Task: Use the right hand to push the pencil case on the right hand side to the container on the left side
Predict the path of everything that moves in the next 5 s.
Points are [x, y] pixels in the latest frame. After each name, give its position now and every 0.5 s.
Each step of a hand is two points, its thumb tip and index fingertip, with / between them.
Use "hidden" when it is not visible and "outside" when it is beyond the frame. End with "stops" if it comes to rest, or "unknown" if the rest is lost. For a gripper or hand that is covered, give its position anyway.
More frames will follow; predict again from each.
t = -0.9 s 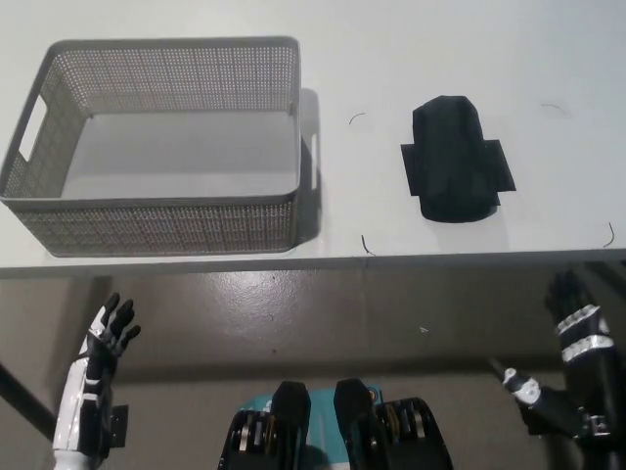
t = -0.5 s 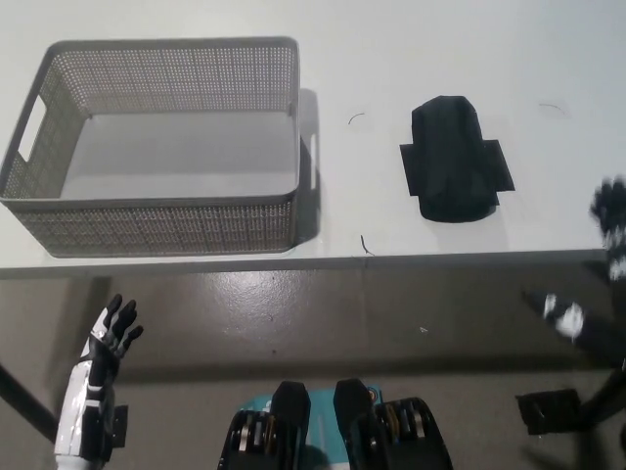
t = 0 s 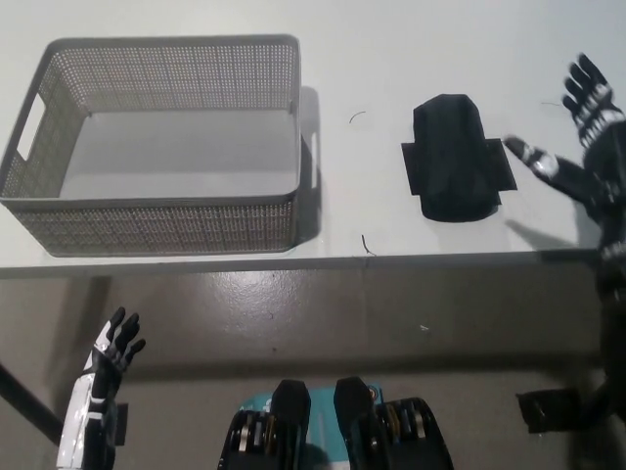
black pencil case: [454, 160] [454, 160] [454, 160] [450, 158] [414, 160] [348, 168] [333, 170] [340, 171] stops
left robot hand: [97, 349]/[122, 308] [101, 354]/[127, 314] [103, 357]/[129, 317] [103, 357]/[130, 317] [104, 355]/[130, 315] [104, 351]/[130, 311] [104, 344]/[131, 304] [104, 341]/[131, 300] [102, 331]/[130, 291] [104, 327]/[132, 288] [104, 308]/[132, 269]
right robot hand: [506, 140]/[581, 55] [475, 111]/[538, 50] [462, 112]/[518, 69] [453, 136]/[509, 98] [398, 144]/[454, 106] [320, 150]/[373, 114] [302, 152]/[353, 116] [321, 155]/[377, 100] [372, 109]/[441, 55] [400, 215]/[481, 165] [461, 347]/[532, 269]

